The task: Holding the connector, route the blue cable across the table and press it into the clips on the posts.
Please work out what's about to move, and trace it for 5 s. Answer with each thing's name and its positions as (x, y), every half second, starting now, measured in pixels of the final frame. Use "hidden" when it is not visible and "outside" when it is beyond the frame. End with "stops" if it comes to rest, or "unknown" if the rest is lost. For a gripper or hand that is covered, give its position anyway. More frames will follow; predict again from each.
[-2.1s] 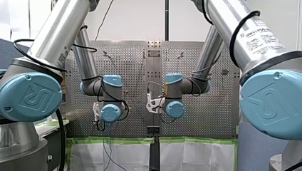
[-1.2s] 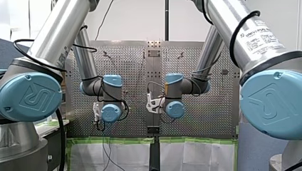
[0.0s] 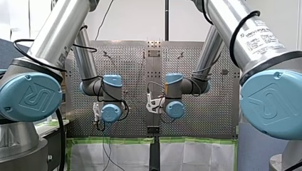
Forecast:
blue cable with connector: (109, 139) (109, 139) (109, 139) (109, 138) (109, 137) (109, 136) (108, 130) (108, 124) (107, 119) (106, 117) (106, 115)
robot's left gripper: (123, 103) (123, 103) (123, 103) (122, 100) (121, 102) (116, 101) (111, 91) (104, 76) (102, 66) (98, 65) (95, 58)
robot's right gripper: (161, 102) (161, 102) (161, 102) (163, 106) (165, 114) (162, 107) (154, 86) (146, 74) (138, 72) (135, 65) (134, 60)

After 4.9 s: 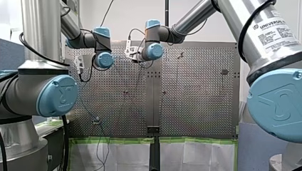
robot's left gripper: (96, 59) (94, 57) (93, 54) (92, 55) (92, 58) (90, 56) (92, 57) (90, 61) (93, 62) (94, 62) (97, 53)
robot's right gripper: (134, 59) (133, 60) (128, 57) (126, 52) (126, 51) (128, 53) (130, 54) (130, 54) (132, 55) stops

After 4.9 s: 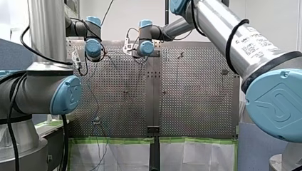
robot's left gripper: (96, 55) (103, 50) (110, 50) (113, 50) (116, 51) (117, 52) (116, 55) (113, 56) (114, 64) (111, 77) (111, 90)
robot's right gripper: (134, 55) (134, 55) (135, 56) (135, 56) (136, 57) (136, 57) (136, 57) (134, 61) (135, 70) (135, 79) (136, 89)

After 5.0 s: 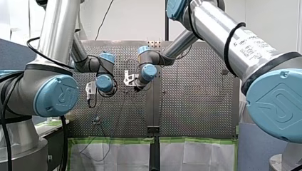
robot's left gripper: (111, 90) (113, 92) (114, 93) (113, 90) (112, 93) (112, 94) (110, 98) (113, 92) (117, 90) (122, 92) (131, 90)
robot's right gripper: (136, 89) (138, 92) (141, 94) (144, 93) (147, 92) (148, 92) (148, 92) (150, 92) (151, 93) (152, 93) (154, 93)

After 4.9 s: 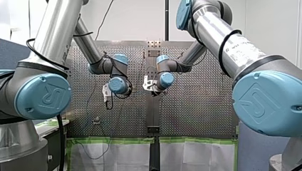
blue cable with connector: (106, 109) (106, 109) (107, 109) (107, 109) (107, 109) (107, 109) (107, 107) (107, 104) (107, 100) (108, 96) (109, 94)
robot's left gripper: (129, 89) (137, 91) (136, 90) (137, 92) (136, 92) (136, 93) (136, 88) (137, 79) (138, 69) (135, 52) (136, 52)
robot's right gripper: (153, 93) (154, 93) (155, 93) (155, 93) (155, 93) (155, 93) (154, 84) (156, 80) (159, 67) (160, 50) (161, 50)

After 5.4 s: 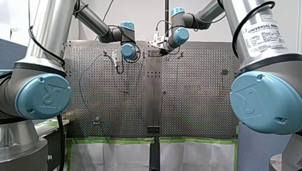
robot's left gripper: (135, 55) (135, 58) (134, 60) (135, 63) (134, 64) (137, 61) (139, 54) (147, 44) (150, 50) (152, 52) (154, 50)
robot's right gripper: (161, 53) (162, 54) (166, 54) (169, 54) (170, 55) stops

